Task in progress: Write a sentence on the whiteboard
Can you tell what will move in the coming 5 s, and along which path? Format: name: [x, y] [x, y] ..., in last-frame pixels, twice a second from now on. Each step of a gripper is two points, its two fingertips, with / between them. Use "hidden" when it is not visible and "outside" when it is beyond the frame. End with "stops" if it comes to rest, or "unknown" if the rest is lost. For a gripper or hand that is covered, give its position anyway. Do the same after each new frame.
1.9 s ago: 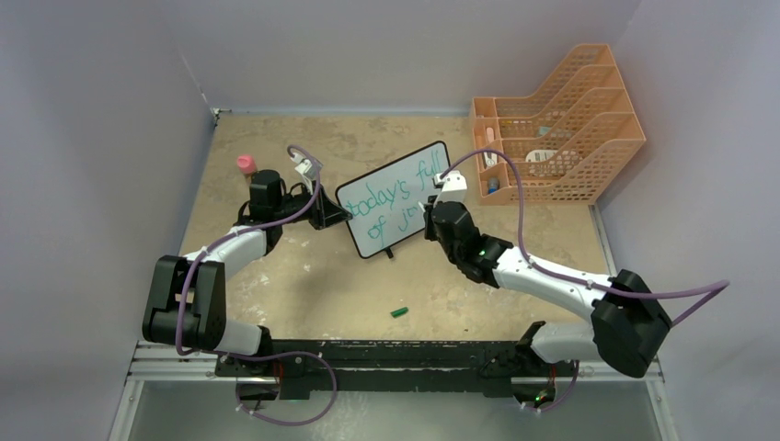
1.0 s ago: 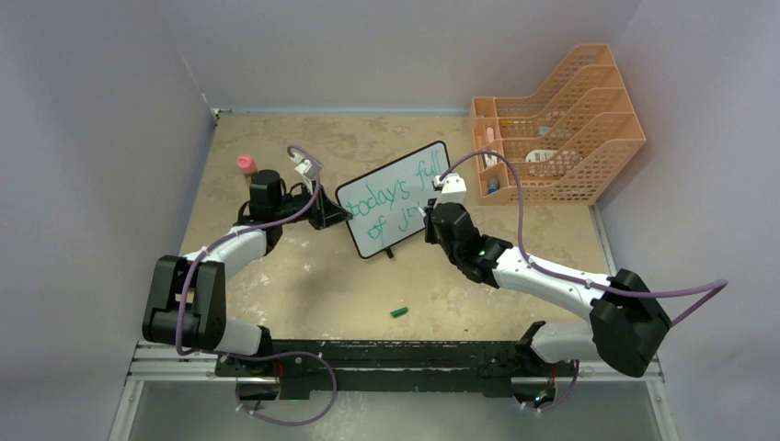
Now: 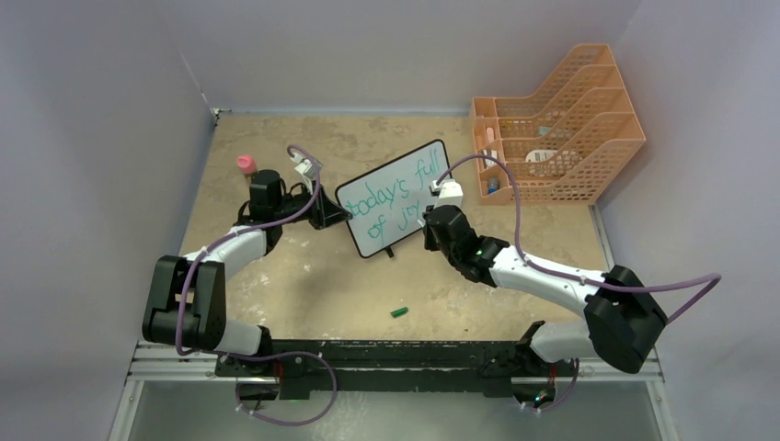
white marker pen: [430, 227] [430, 228] [433, 227] [435, 225] [438, 223] [440, 221] [442, 218] [453, 212] [473, 204] [492, 196] [499, 194]
robot's left gripper: [351, 214]/[351, 214] [351, 213]/[351, 214] [350, 213]/[351, 214] [350, 213]/[351, 214] [350, 213]/[351, 214] [350, 213]/[351, 214] [350, 213]/[351, 214] [347, 209]/[351, 212] [323, 200]/[342, 208] [314, 222]/[338, 229] [355, 268]/[378, 284]
robot's right gripper: [425, 227]/[429, 227] [425, 228]/[428, 228] [428, 226]/[431, 226] [441, 223]/[444, 223] [436, 219]/[439, 219] [435, 218]/[438, 218] [435, 218]/[438, 218] [455, 209]/[458, 209] [481, 198]/[484, 198] [496, 193]/[499, 193] [495, 195]/[499, 195]

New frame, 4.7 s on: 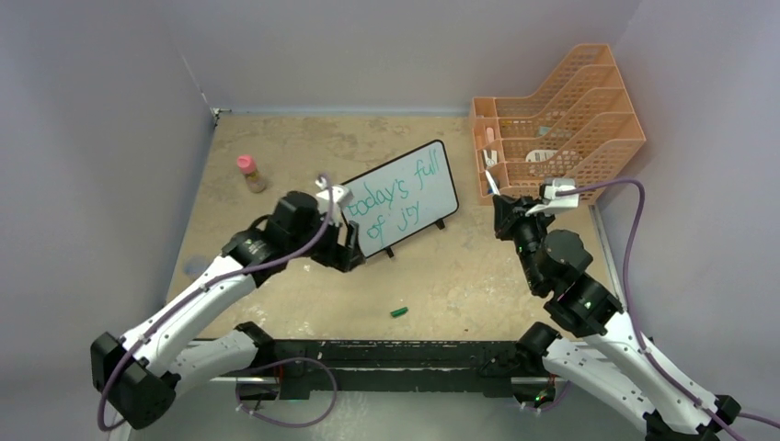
white marker pen: [497, 194] [500, 195] [503, 196] [505, 196] [506, 197] [506, 197] [503, 197] [478, 200] [448, 207] [425, 219] [417, 227]
robot's left gripper: [340, 247]/[363, 258] [367, 282]/[386, 299] [390, 296]/[400, 310] [395, 305]/[402, 317] [397, 309]/[401, 317] [399, 313]/[401, 316] [391, 308]/[393, 311] [382, 281]/[384, 284] [373, 246]/[376, 249] [376, 230]/[377, 234] [373, 225]/[374, 229]
robot's right gripper: [496, 194]/[500, 194] [499, 195]/[503, 195] [502, 196]/[506, 196] [505, 196]/[508, 196] [504, 196]/[508, 196] [504, 196]/[508, 197] [503, 197]/[506, 197] [480, 197]/[483, 197] [445, 207]/[448, 207] [417, 216]/[420, 214] [411, 225]/[413, 223]

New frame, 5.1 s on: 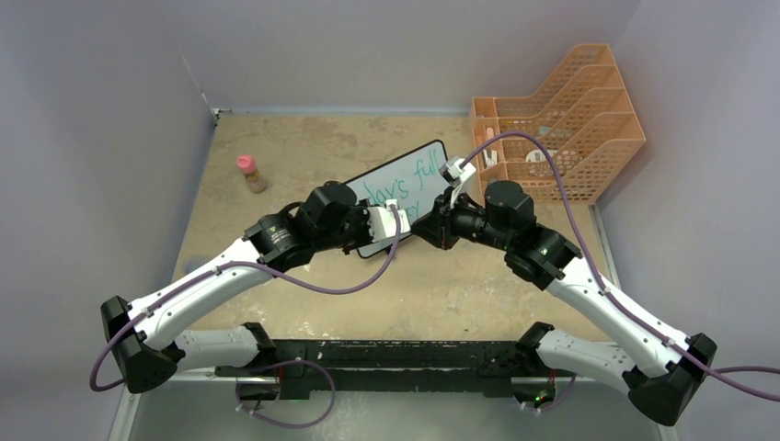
white marker pen: [417, 228] [415, 229] [415, 229] [413, 227] [405, 219] [402, 213] [405, 203] [419, 195] [413, 186] stops
robot's left gripper: [373, 224]/[374, 228] [371, 222]/[372, 227] [371, 223]/[372, 227] [371, 224]/[372, 228] [372, 211]/[372, 215] [367, 201]/[366, 206] [371, 176]/[373, 200] [367, 165]/[397, 177] [362, 164]/[386, 156] [379, 165]/[395, 154] [383, 163]/[393, 154]
robot's right gripper: [410, 226]/[412, 224] [410, 227]/[412, 225] [408, 226]/[410, 224] [405, 227]/[407, 225] [399, 219]/[401, 216] [391, 212]/[392, 209] [392, 201]/[394, 198] [406, 186]/[408, 184] stops

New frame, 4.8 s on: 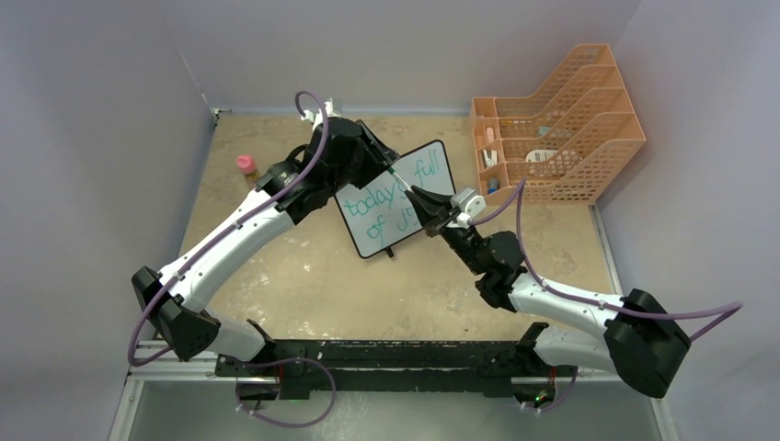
white marker pen: [408, 188] [408, 188] [407, 190] [406, 187] [406, 187] [404, 192] [403, 198] [400, 226] [400, 262] [398, 285] [401, 296]
green marker cap: [389, 168] [390, 168] [389, 170] [389, 167] [388, 167] [385, 174] [386, 185] hidden hidden [411, 277] [417, 282]
robot's left gripper: [382, 165]/[396, 154] [388, 162]/[391, 159] [389, 168]/[391, 165] [390, 166]/[392, 163] [390, 164]/[392, 161] [385, 170]/[386, 167] [384, 179]/[386, 176] [385, 195]/[389, 194] [413, 236]/[416, 237] [415, 270]/[417, 272] [411, 265]/[424, 275]
robot's right gripper: [407, 189]/[409, 187] [408, 190]/[410, 188] [408, 191]/[411, 189] [407, 187]/[410, 185] [407, 183]/[409, 181] [406, 191]/[412, 187] [403, 204]/[428, 188] [419, 215]/[451, 196] [466, 193]/[506, 190] [476, 190]/[516, 192] [480, 187]/[522, 191]

